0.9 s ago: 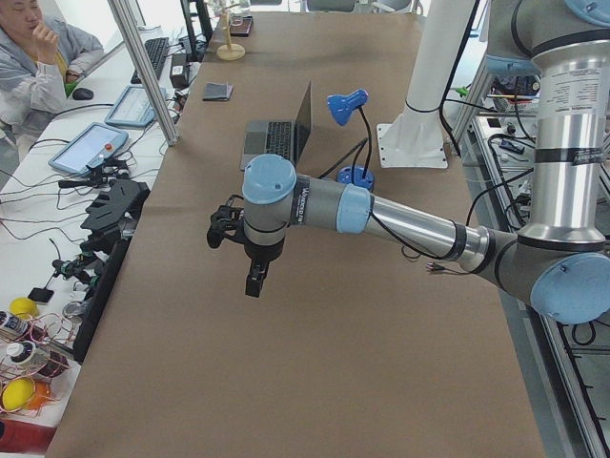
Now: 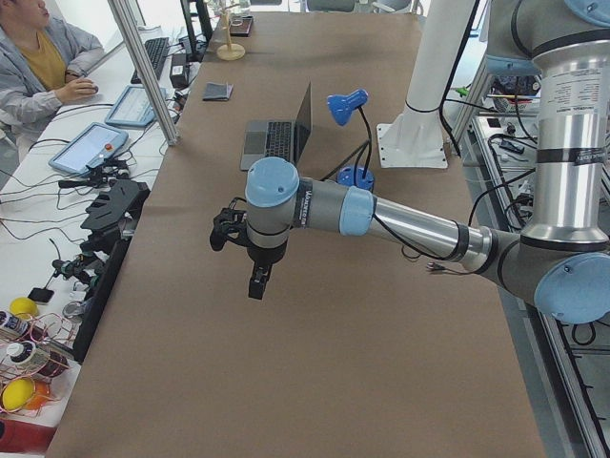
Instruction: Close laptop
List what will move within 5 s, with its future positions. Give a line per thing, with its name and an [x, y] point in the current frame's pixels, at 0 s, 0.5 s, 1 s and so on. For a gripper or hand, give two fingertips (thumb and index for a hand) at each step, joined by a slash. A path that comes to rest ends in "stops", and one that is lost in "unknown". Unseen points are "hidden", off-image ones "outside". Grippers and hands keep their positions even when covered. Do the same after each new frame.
hand on the right: [68, 73]/[67, 81] [68, 73]/[67, 81] [68, 73]/[67, 81] [68, 73]/[67, 81] [68, 73]/[67, 81] [78, 67]/[79, 74] [103, 52]/[108, 57] [128, 37]/[136, 40] [142, 34]/[152, 35] [148, 40]/[159, 40] [143, 46]/[152, 47]
robot's left gripper: [258, 293]/[269, 260] [259, 293]/[269, 260] [259, 292]/[269, 259] [262, 265]/[268, 234] [284, 210]/[286, 193] [305, 156]/[305, 156] [319, 135]/[319, 135] stops
robot's right gripper: outside outside outside [304, 1]/outside [306, 17]/[306, 13] [315, 38]/[315, 38] [330, 66]/[330, 66] [328, 82]/[328, 82] [324, 86]/[324, 86] [320, 86]/[320, 86] [314, 87]/[314, 87]

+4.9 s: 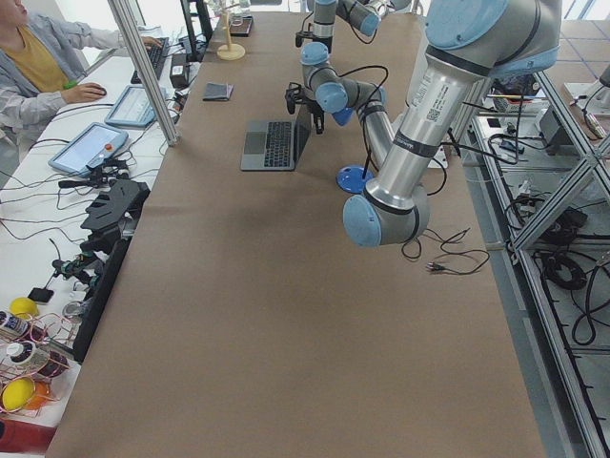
hand on the left: [93, 86]/[106, 91] [93, 86]/[106, 91] [93, 86]/[106, 91] [93, 86]/[106, 90] [89, 84]/[101, 89] [85, 82]/[96, 87] [79, 83]/[88, 88] [73, 85]/[81, 90] stops
hand on the right: [152, 44]/[163, 44] [119, 51]/[125, 55] [86, 58]/[86, 65] [58, 65]/[54, 75] [60, 69]/[57, 80] [62, 74]/[61, 85] stops
robot's left gripper: [318, 133]/[318, 133] [307, 132]/[307, 132] [288, 132]/[288, 132] [270, 136]/[270, 136] [259, 143]/[259, 143] [251, 150]/[251, 150] [247, 157]/[247, 157] [246, 160]/[246, 160] [244, 158]/[244, 158] [243, 167]/[243, 167] [247, 204]/[247, 204]
robot's right gripper: [316, 87]/[316, 87] [306, 86]/[306, 86] [292, 86]/[292, 86] [273, 94]/[273, 94] [260, 103]/[260, 103] [255, 112]/[255, 112] [254, 117]/[254, 117] [256, 119]/[256, 119] [252, 107]/[252, 107] [260, 64]/[260, 64] [281, 30]/[281, 30]

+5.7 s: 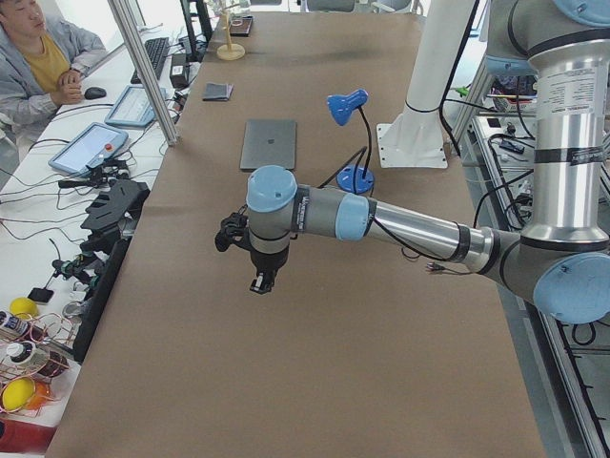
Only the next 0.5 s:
robot's left gripper: [269, 296]/[272, 290] [276, 320]/[287, 289]

